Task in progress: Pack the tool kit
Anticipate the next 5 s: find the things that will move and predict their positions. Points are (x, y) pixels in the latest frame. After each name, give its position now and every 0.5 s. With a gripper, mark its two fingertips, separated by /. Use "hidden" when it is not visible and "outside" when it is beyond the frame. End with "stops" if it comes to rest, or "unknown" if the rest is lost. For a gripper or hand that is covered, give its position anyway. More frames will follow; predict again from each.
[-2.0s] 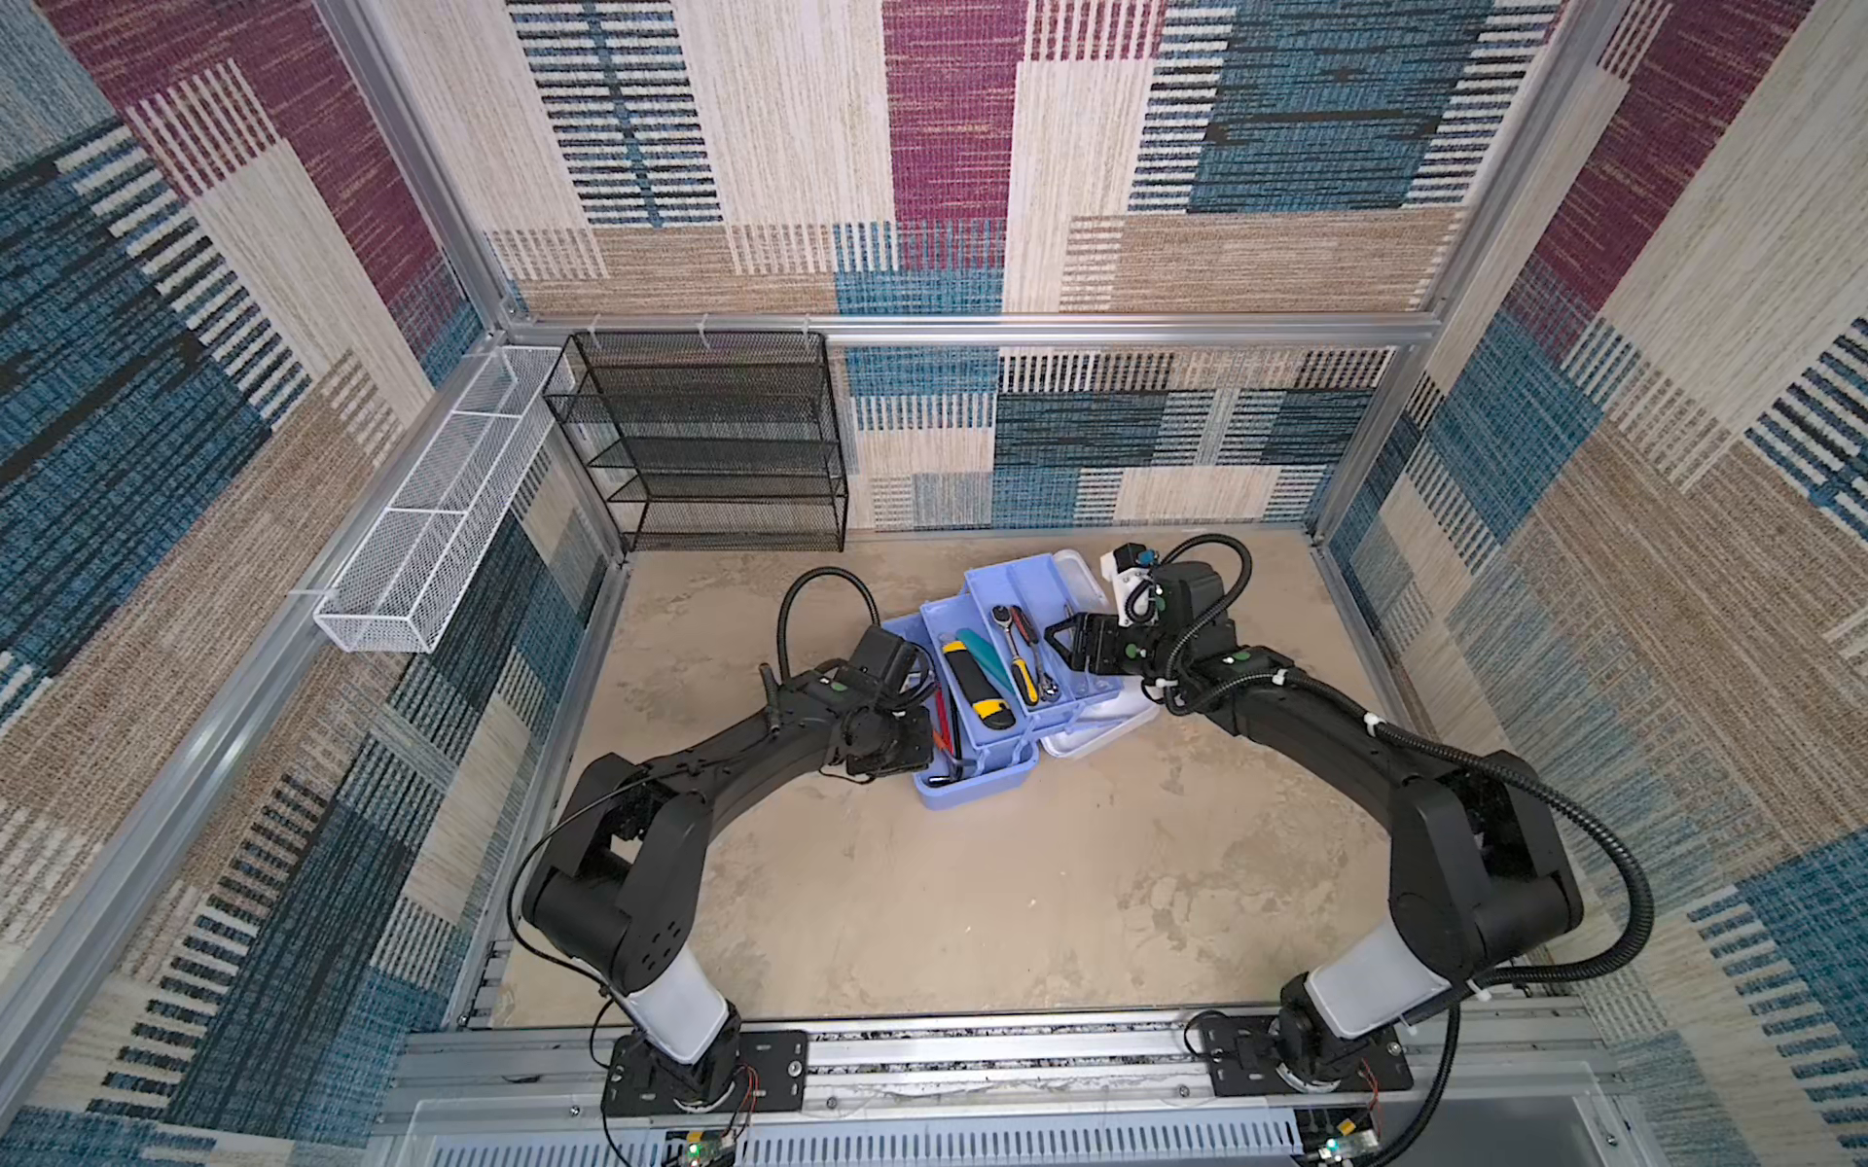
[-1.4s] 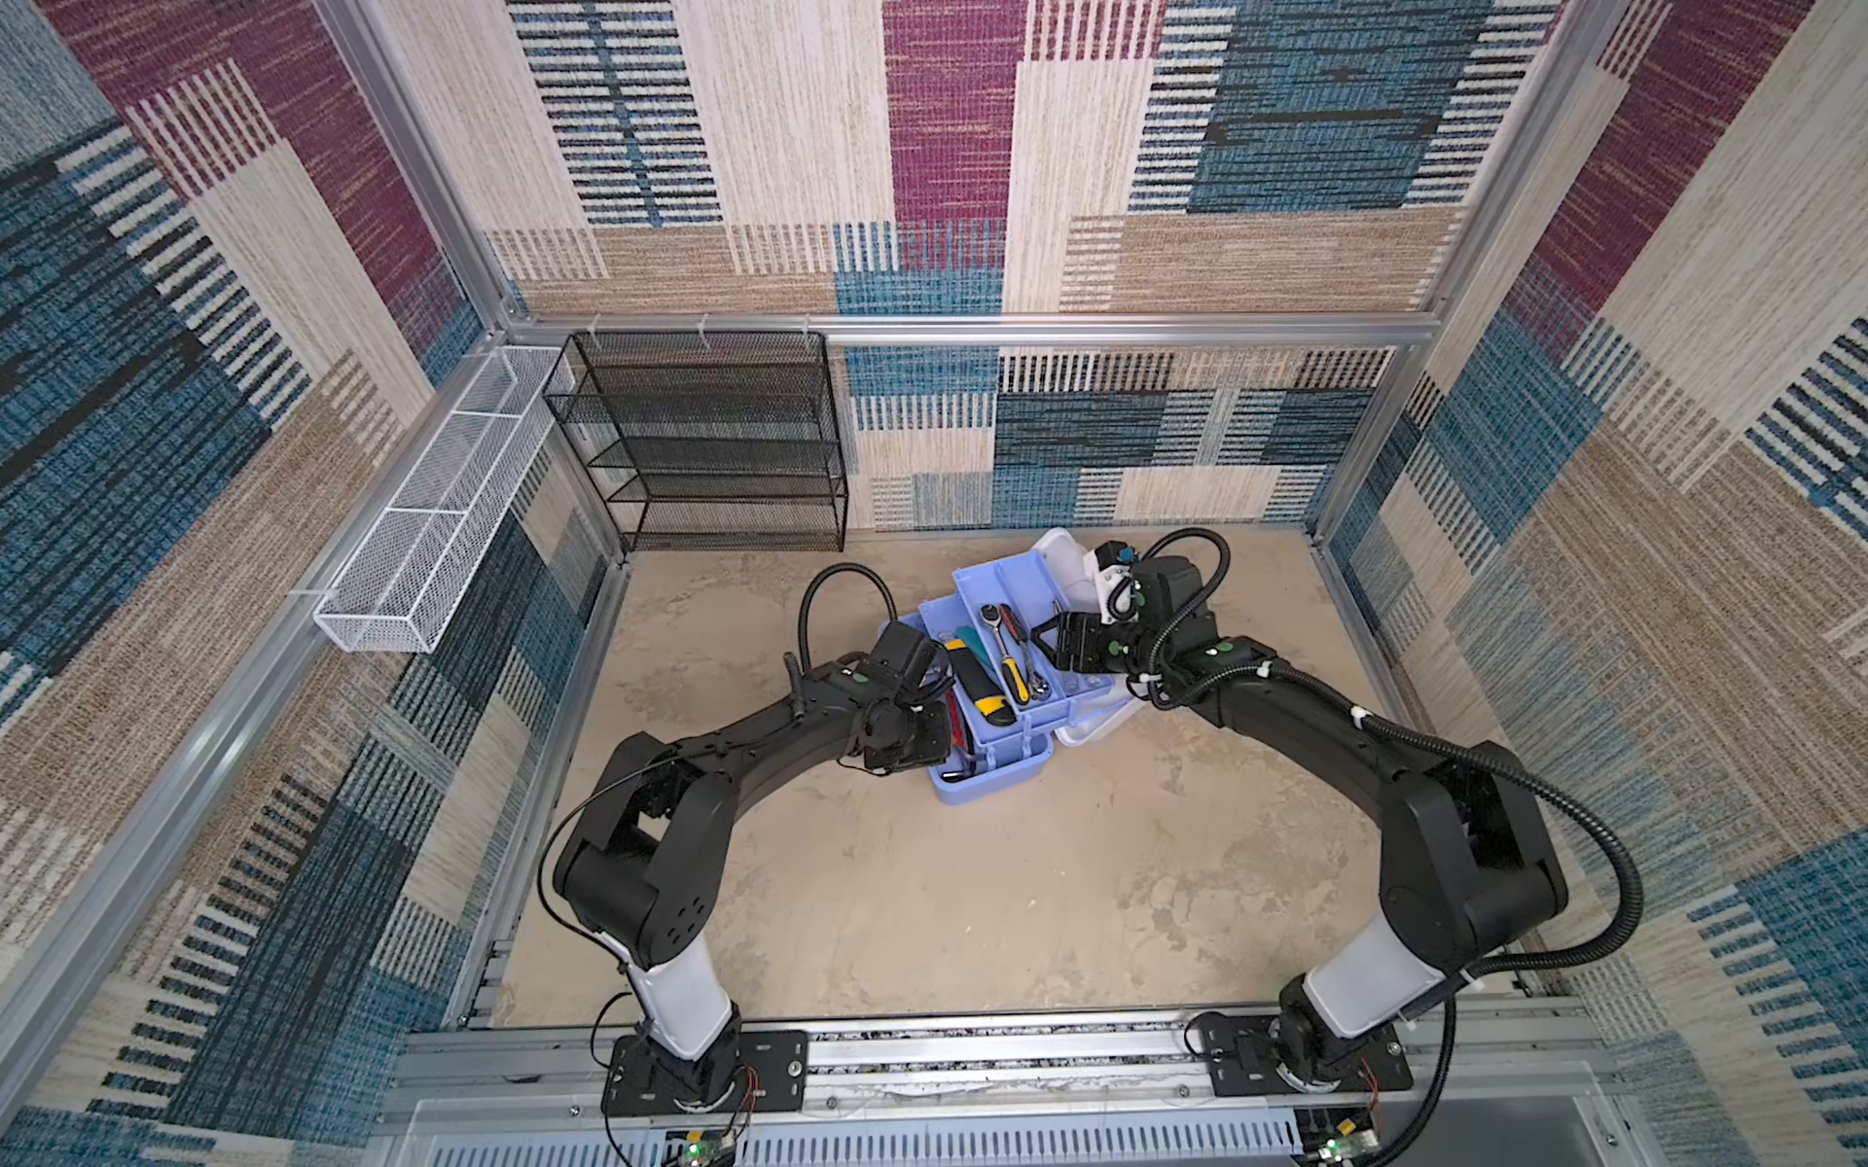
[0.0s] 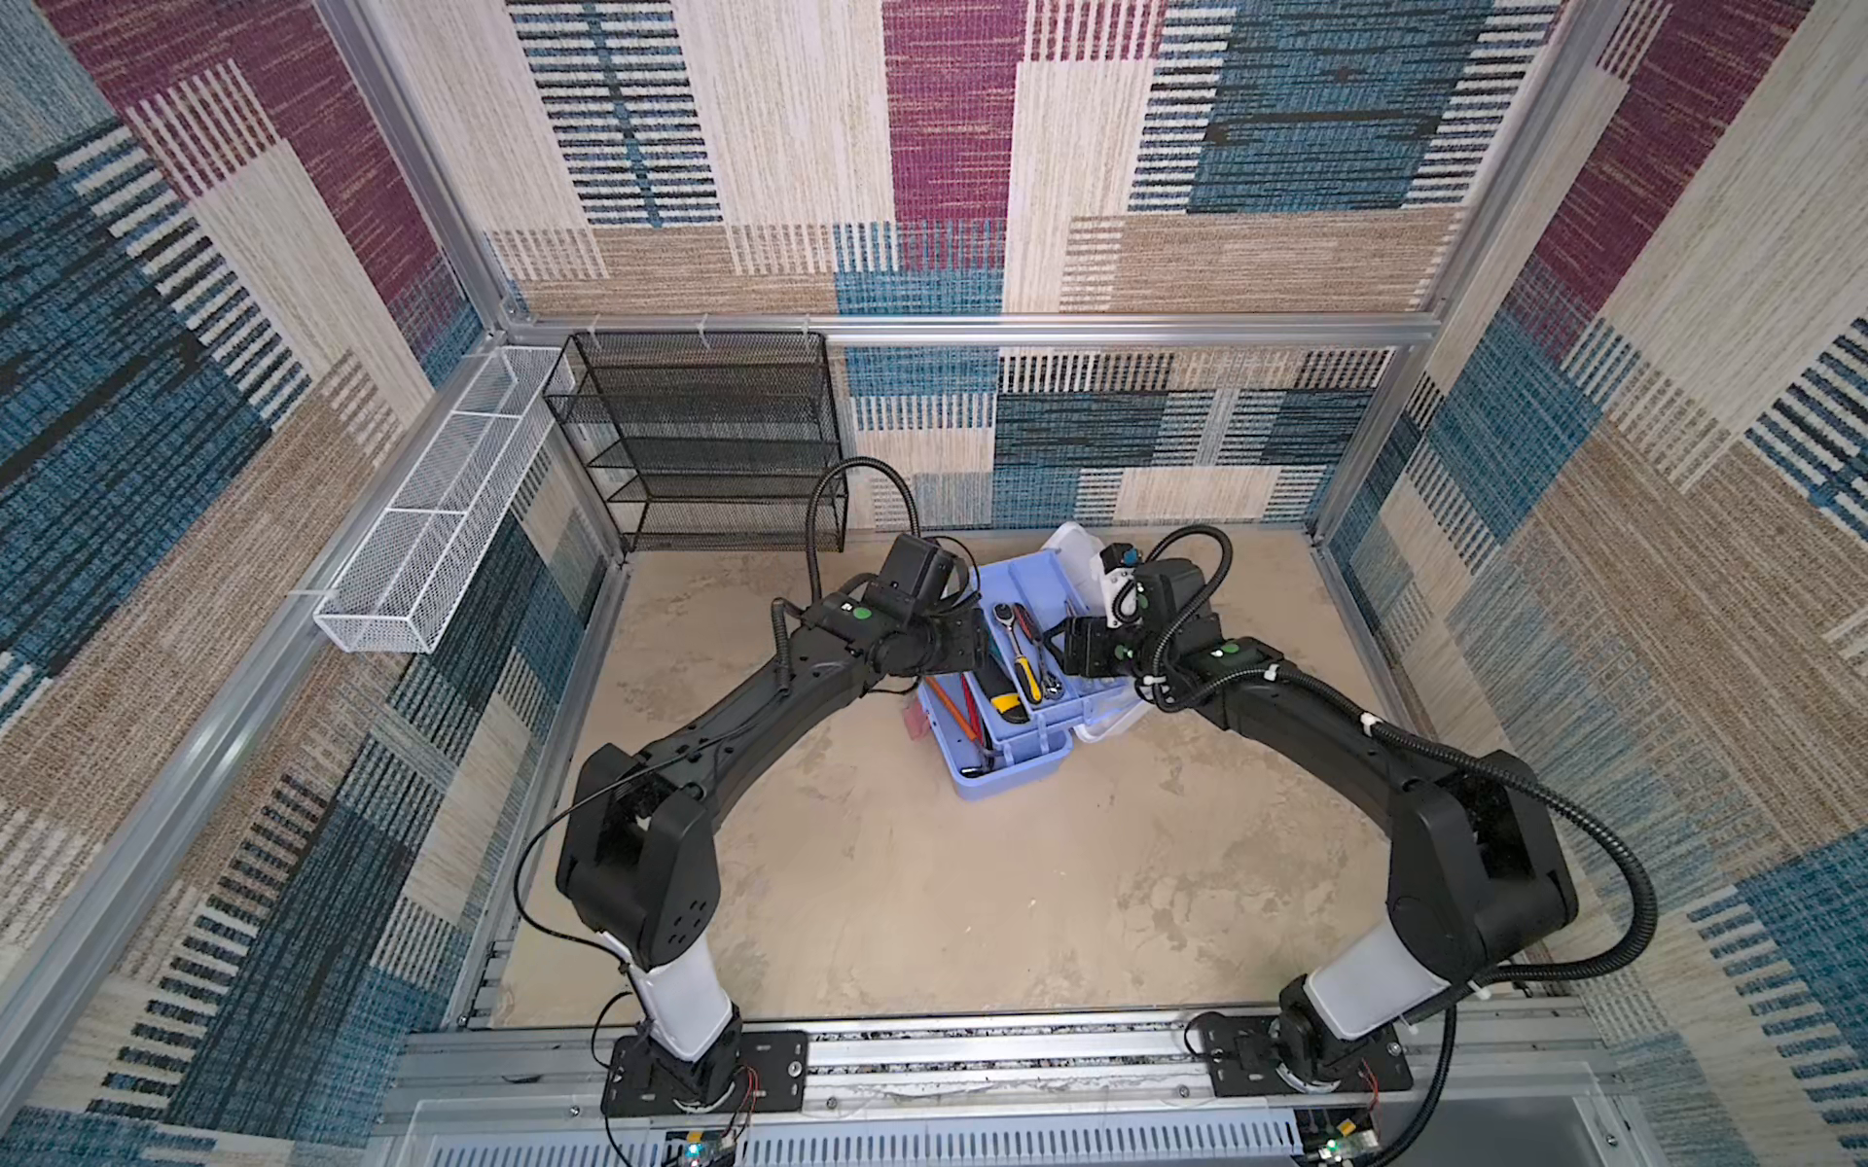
robot's left gripper: (941, 648)/(988, 642) (975, 649)/(1010, 645) (984, 652)/(1011, 649) (986, 651)/(1011, 647) (984, 650)/(1009, 647) (980, 653)/(1003, 649) (939, 681)/(966, 678) (900, 720)/(929, 717) (959, 727)/(987, 727) (919, 755)/(954, 753) (906, 782)/(945, 781)
robot's right gripper: (1043, 638)/(1086, 636) (1043, 638)/(1086, 636) (1042, 637)/(1087, 636) (1043, 623)/(1091, 622) (1044, 587)/(1092, 585) (1079, 579)/(1141, 577) (1090, 600)/(1153, 600) (1070, 605)/(1125, 603) (1034, 630)/(1080, 618) (1012, 656)/(1040, 640) (1015, 677)/(1028, 666)

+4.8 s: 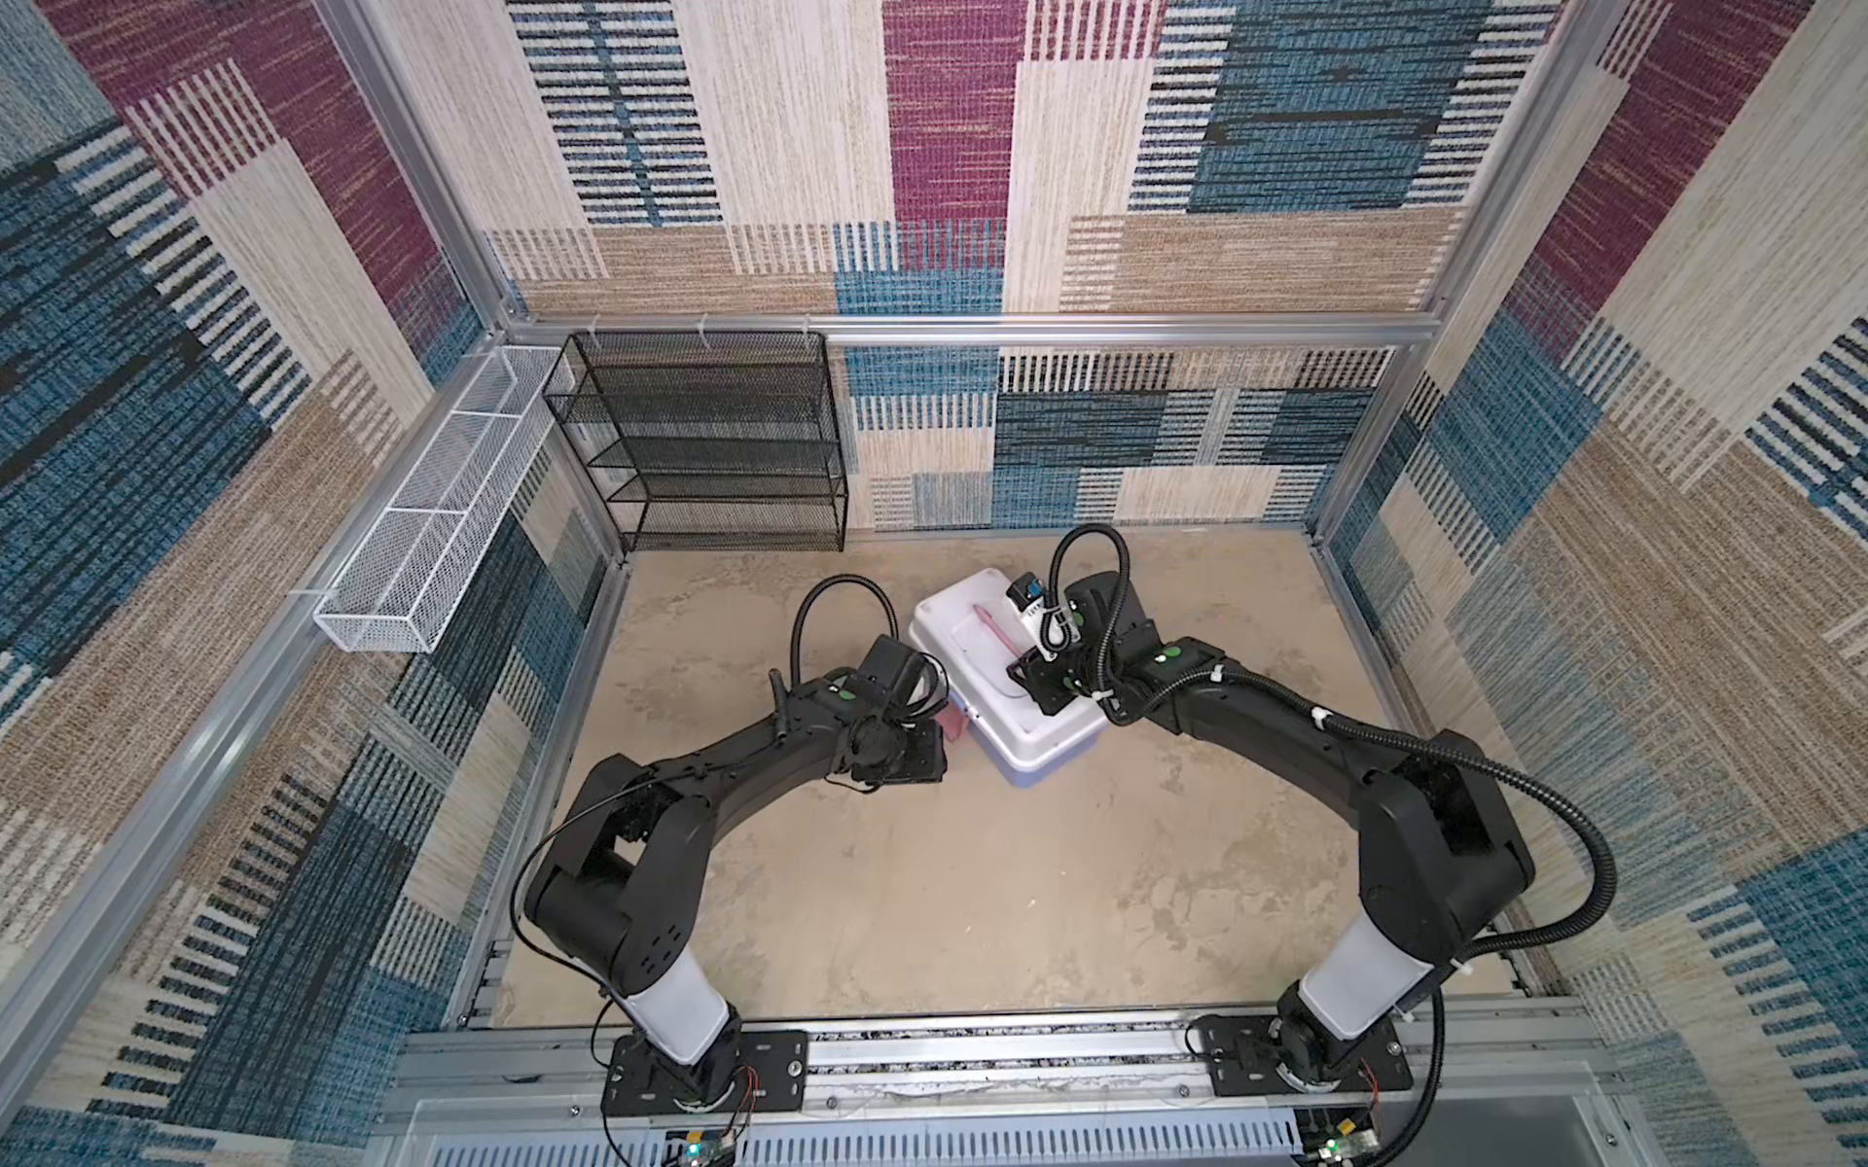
robot's left gripper: (909, 770)/(946, 768) (917, 784)/(959, 786) (928, 767)/(971, 768) (930, 755)/(973, 754) (931, 744)/(970, 741) (919, 744)/(955, 741) (928, 752)/(965, 753) (927, 741)/(971, 748) (911, 725)/(965, 732) (907, 709)/(961, 718) (903, 704)/(958, 716)

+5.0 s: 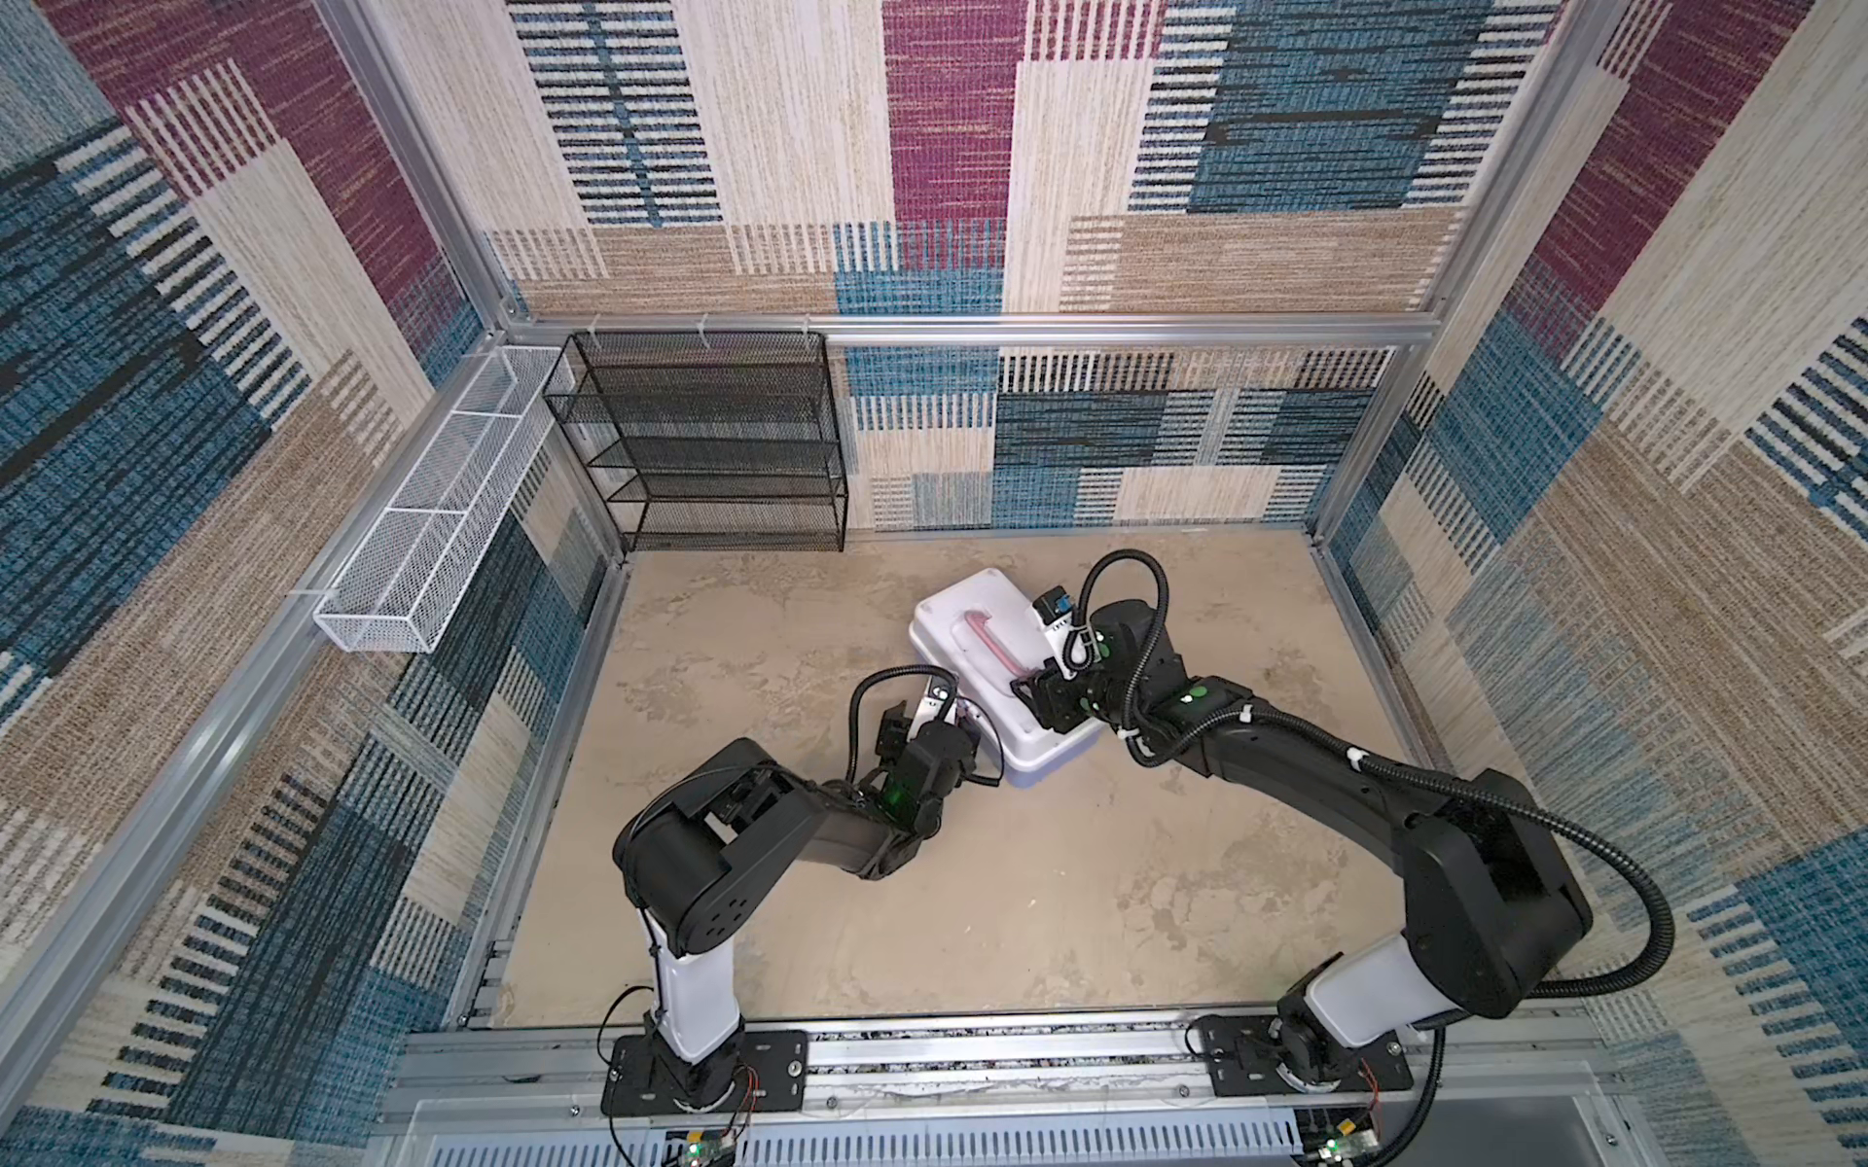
robot's left gripper: (904, 704)/(958, 716) (891, 697)/(946, 709) (875, 700)/(931, 711) (867, 708)/(923, 717) (868, 712)/(924, 722) (871, 714)/(926, 725) (877, 715)/(930, 728) (871, 718)/(924, 730) (877, 718)/(930, 730) (886, 711)/(938, 723) (891, 706)/(943, 718)
robot's right gripper: (1013, 686)/(1045, 666) (1006, 669)/(1037, 650) (995, 663)/(1023, 646) (956, 671)/(978, 655) (941, 689)/(961, 676) stops

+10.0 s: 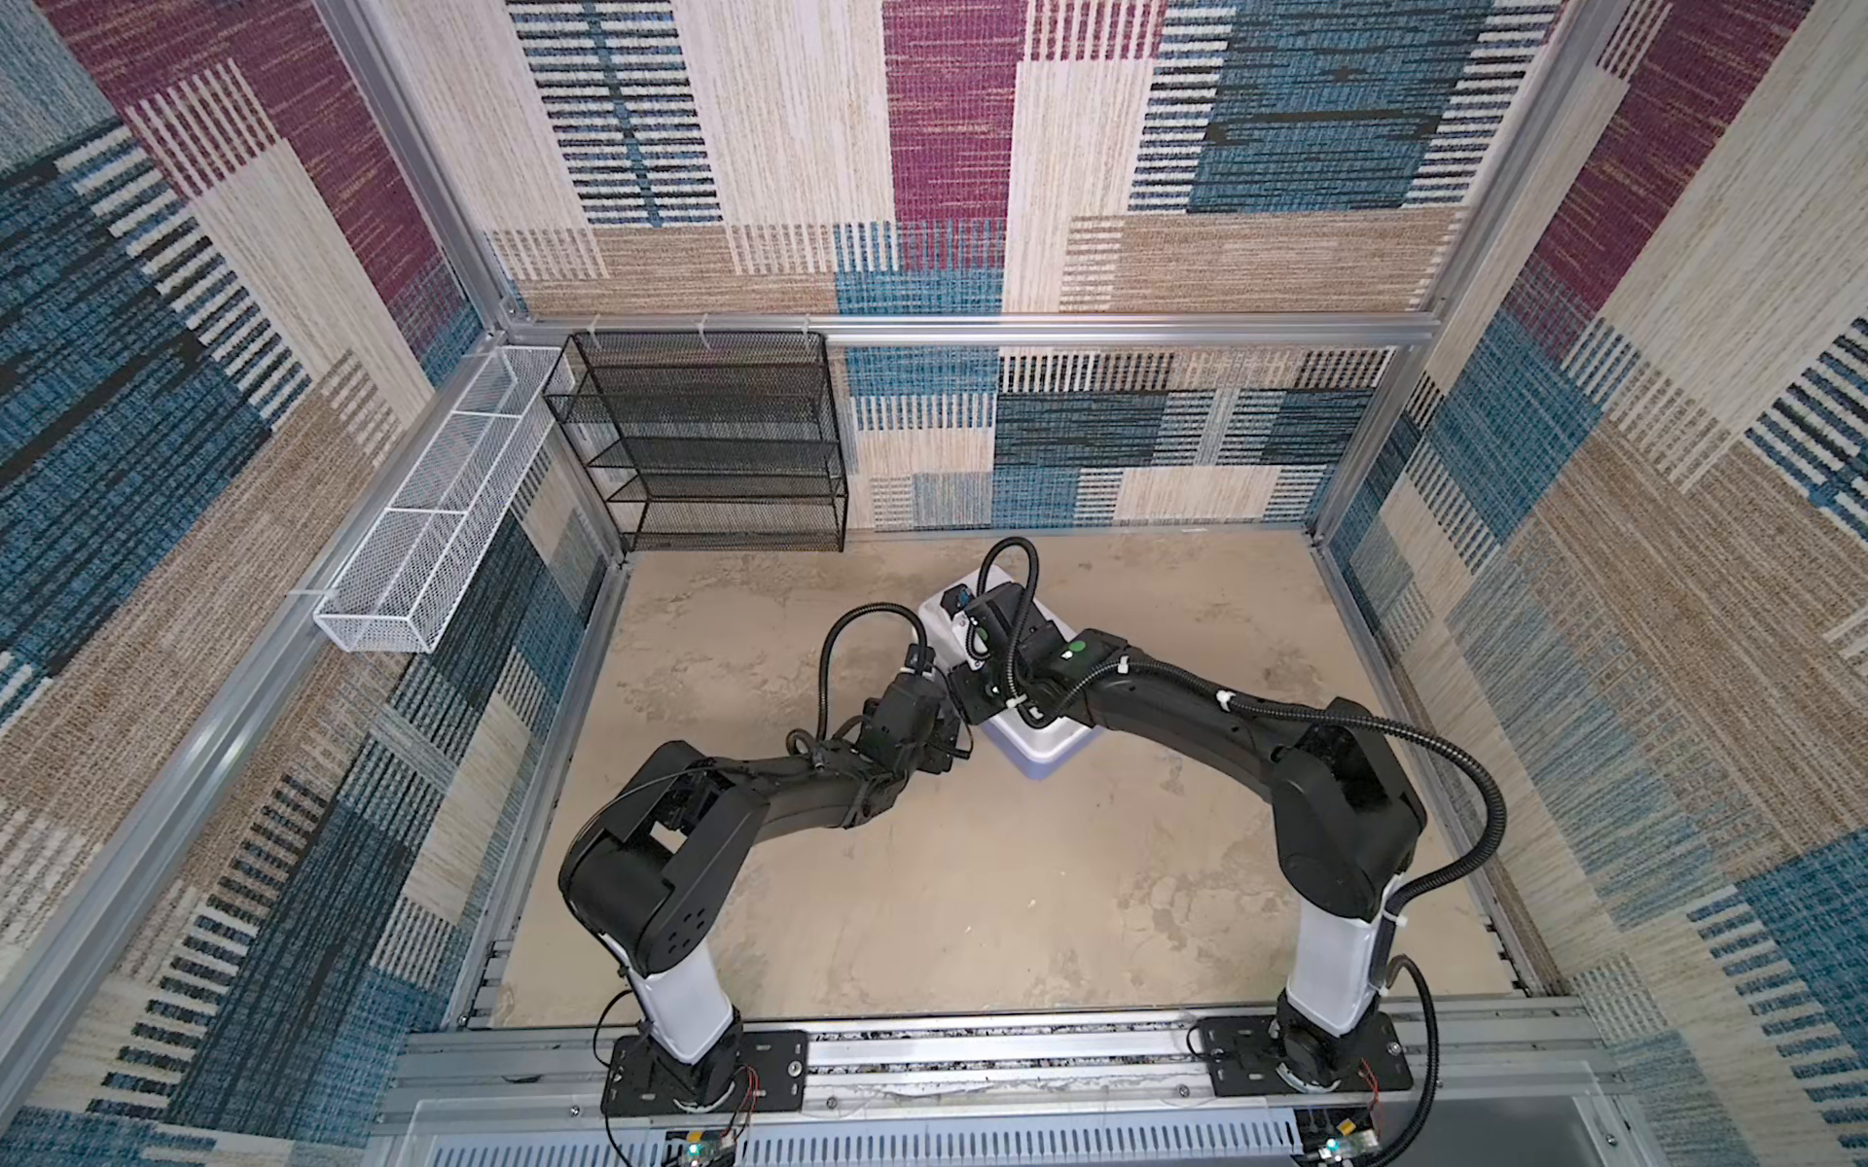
robot's left gripper: (896, 711)/(947, 723) (897, 717)/(948, 729) (911, 714)/(962, 726) (924, 697)/(975, 708) (923, 694)/(974, 706) (914, 707)/(965, 719) (914, 709)/(965, 721) (914, 710)/(964, 721) (914, 717)/(964, 730) (917, 727)/(965, 744) (925, 732)/(970, 754)
robot's right gripper: (955, 686)/(967, 679) (952, 668)/(971, 659) (1002, 645)/(1021, 639) (1017, 652)/(1036, 646) (1014, 656)/(1053, 644) (1023, 635)/(1073, 619) (1006, 650)/(1045, 630) (1008, 646)/(1059, 620) (1026, 641)/(1081, 613) (1023, 644)/(1065, 614) (1017, 650)/(1053, 616)

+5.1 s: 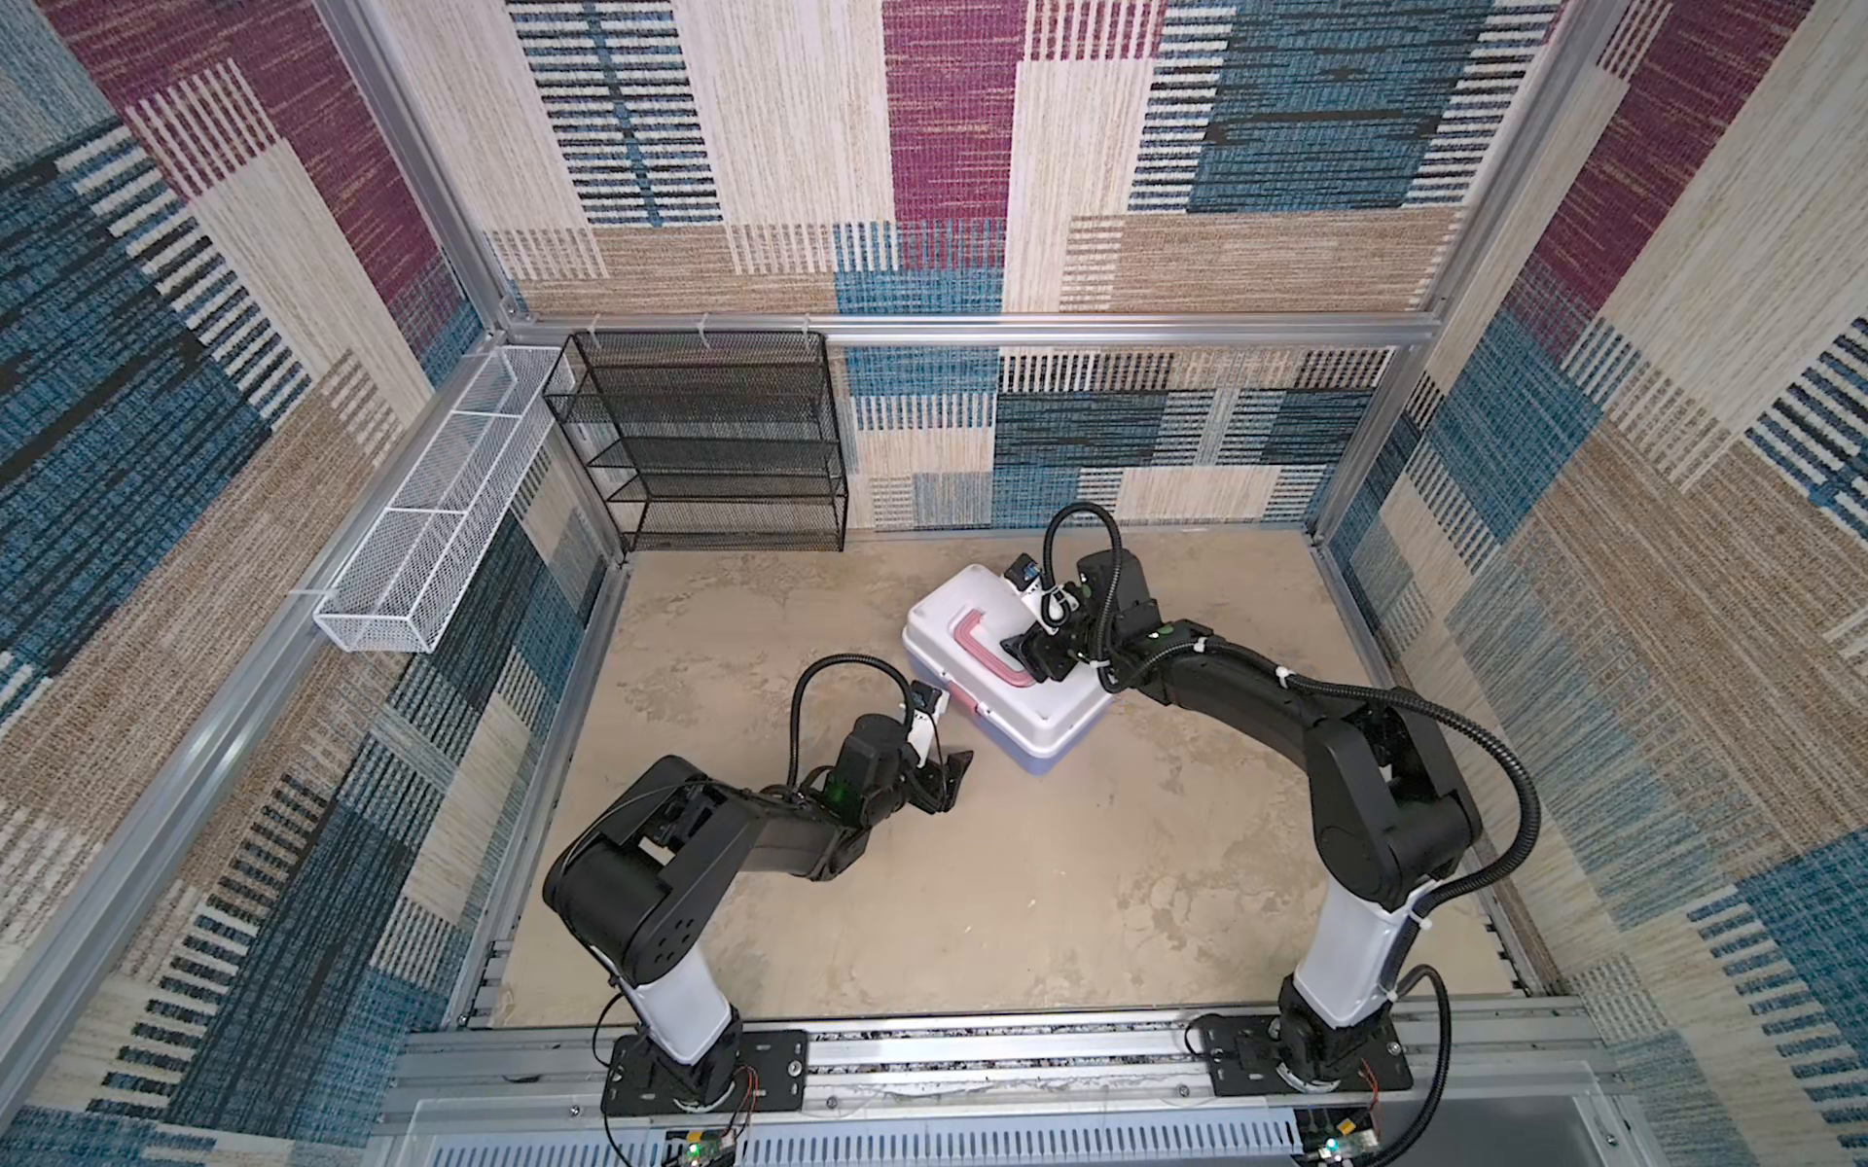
blue toolbox with white lid and pink handle: (1010, 668) (991, 679) (975, 691) stops
robot's left gripper: (924, 734)/(969, 756) (910, 761)/(955, 783) (888, 782)/(934, 803) (902, 751)/(950, 773) (911, 737)/(955, 759) stops
robot's right gripper: (1005, 654)/(1037, 618) (983, 667)/(1011, 629) (973, 679)/(1000, 638) (965, 687)/(988, 645) stops

